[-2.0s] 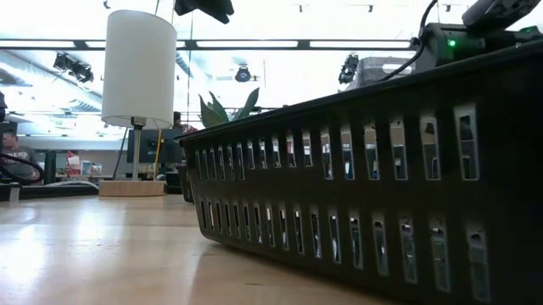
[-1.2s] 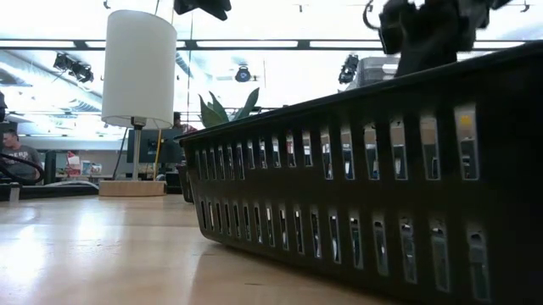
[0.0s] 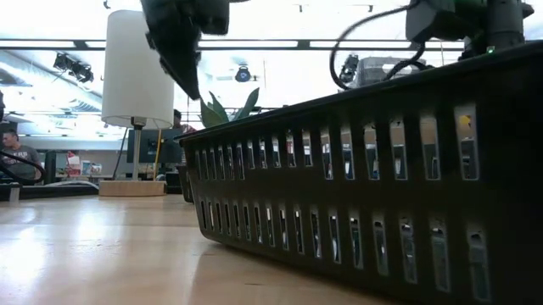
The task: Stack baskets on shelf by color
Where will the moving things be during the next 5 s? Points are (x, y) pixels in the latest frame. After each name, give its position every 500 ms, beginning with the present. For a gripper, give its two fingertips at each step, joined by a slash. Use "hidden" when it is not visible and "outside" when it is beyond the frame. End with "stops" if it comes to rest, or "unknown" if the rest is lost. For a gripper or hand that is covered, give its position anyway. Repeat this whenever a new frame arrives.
black slotted basket: (222, 182) (222, 182) (222, 182) (222, 182) (222, 182) (225, 143) (227, 95) (224, 57) (214, 40) (220, 38) (248, 35)
robot's left gripper: (199, 99)/(199, 94) (209, 110)/(208, 103) (202, 119)/(197, 111) (205, 145)/(194, 143) (215, 173)/(204, 176) (208, 180)/(207, 180) (220, 89)/(219, 89) (201, 29)/(200, 28) (200, 17)/(199, 16) (207, 9)/(206, 8) (238, 2)/(238, 1)
robot's right gripper: (491, 167)/(495, 171) (478, 94)/(478, 110) (405, 20)/(409, 34) (390, 2)/(394, 15) (394, 1)/(397, 15) (401, 13)/(404, 25) (503, 95)/(504, 103) outside outside (484, 197)/(483, 199) (378, 196)/(380, 196)

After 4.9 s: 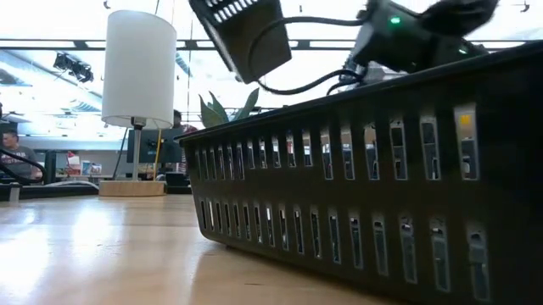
black slotted basket: (382, 174) (382, 174) (382, 174) (382, 174) (382, 174) (382, 174) (376, 170) (349, 101) (319, 56) (299, 113) (295, 134)
black slotted basket: (242, 29) (271, 61) (327, 66) hidden hidden hidden hidden hidden (324, 182) (324, 182) (307, 182)
black slotted basket: hidden hidden hidden hidden hidden hidden hidden hidden (324, 186) (324, 186) (307, 186)
robot's left gripper: outside (262, 45)/(262, 44) (326, 74)/(326, 74) (308, 138)/(307, 138) (296, 129)/(287, 126) (258, 106)/(251, 80) (256, 165)/(270, 143) (251, 196)/(252, 195) (307, 77)/(307, 76) (313, 97)/(313, 97) (329, 100)/(329, 100)
robot's right gripper: (375, 202)/(378, 203) (455, 148)/(452, 149) (475, 82)/(474, 87) (486, 75)/(485, 81) (478, 75)/(478, 80) (466, 75)/(466, 81) (460, 76)/(460, 81) (465, 75)/(465, 80) (446, 52)/(446, 58) (438, 49)/(440, 55) (432, 46)/(435, 53)

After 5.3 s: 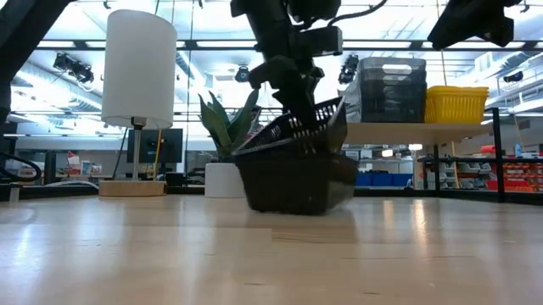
black slotted basket: (294, 147) (274, 164) (272, 171) (274, 173) (275, 175) (279, 167) (294, 121) (310, 76) (306, 30) (300, 16) (305, 44)
black slotted basket: (297, 181) (273, 181) (273, 181) (274, 181) (275, 180) (279, 170) (294, 125) (310, 79) (306, 34) (300, 19) (305, 46)
black slotted basket: (297, 186) (273, 186) (273, 186) (274, 185) (275, 185) (279, 175) (295, 129) (310, 83) (307, 38) (300, 22) (305, 49)
robot's left gripper: (317, 129)/(317, 129) (311, 131)/(305, 129) (309, 134)/(306, 132) (303, 131)/(300, 133) (275, 96)/(265, 81) (286, 164)/(268, 164) (296, 167)/(295, 167) (339, 54)/(339, 53) (318, 15)/(318, 14) outside (315, 28)/(315, 28)
robot's right gripper: (429, 43)/(432, 50) (428, 41)/(430, 48) (426, 38)/(429, 45) (425, 37)/(427, 44) (424, 37)/(427, 44) (425, 36)/(427, 43) (425, 36)/(427, 43) (426, 22)/(428, 30) (425, 13)/(427, 21) stops

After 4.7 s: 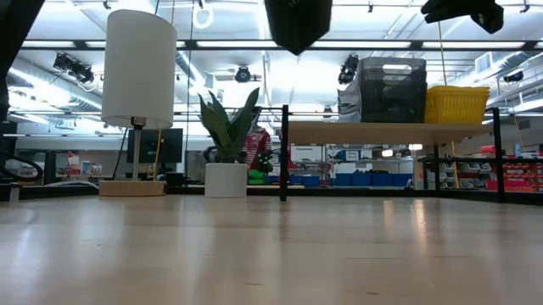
black slotted basket: (299, 14) (310, 64) (307, 88) (314, 102) (314, 102) (314, 102) (314, 102) (319, 103) stops
black slotted basket: (299, 16) (310, 66) (307, 90) (314, 103) (314, 103) (314, 103) (314, 103) (319, 104) stops
black slotted basket: (299, 19) (310, 69) (307, 92) (314, 105) (314, 105) (314, 105) (314, 105) (319, 106) stops
robot's left gripper: outside (321, 53)/(321, 52) (317, 85)/(318, 84) (316, 86)/(322, 84) (329, 41)/(337, 32) outside (321, 69)/(322, 68) (339, 81)/(340, 80) (354, 52)/(354, 51) outside (338, 5)/(338, 4)
robot's right gripper: (422, 14)/(424, 21) (422, 14)/(424, 21) (421, 13)/(424, 21) (421, 13)/(423, 20) (433, 16)/(434, 22) (438, 24)/(438, 25) (439, 33)/(439, 33) (437, 21)/(437, 22) (437, 15)/(437, 15) (438, 21)/(438, 21) (439, 48)/(439, 48)

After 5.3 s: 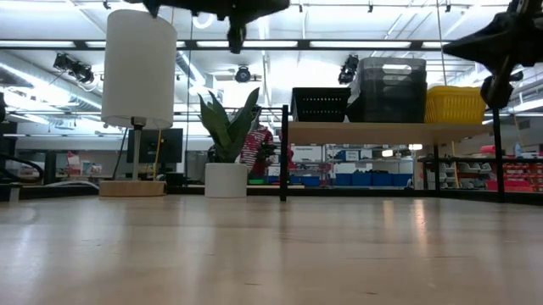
robot's left gripper: (291, 2)/(291, 2) (215, 24)/(215, 23) (172, 90)/(172, 90) (171, 94)/(171, 94) (163, 127)/(163, 127) stops
robot's right gripper: (441, 49)/(441, 49) (437, 78)/(437, 79) stops

